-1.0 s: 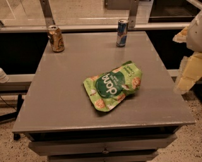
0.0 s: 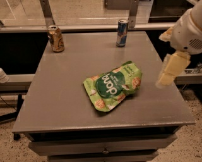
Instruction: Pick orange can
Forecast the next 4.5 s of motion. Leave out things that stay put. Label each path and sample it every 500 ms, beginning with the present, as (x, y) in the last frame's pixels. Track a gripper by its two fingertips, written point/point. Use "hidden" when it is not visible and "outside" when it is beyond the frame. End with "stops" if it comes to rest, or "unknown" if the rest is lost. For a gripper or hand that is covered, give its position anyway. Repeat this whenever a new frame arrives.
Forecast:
robot gripper with yellow fingers: (159, 86)/(160, 38) (129, 74)/(137, 34) (105, 64)/(118, 32) (104, 62)/(117, 29) (97, 59)/(113, 28) (76, 53)/(95, 27) (62, 51)/(82, 28) (52, 50)/(72, 29) (46, 45)/(66, 28) (45, 42)/(59, 32)

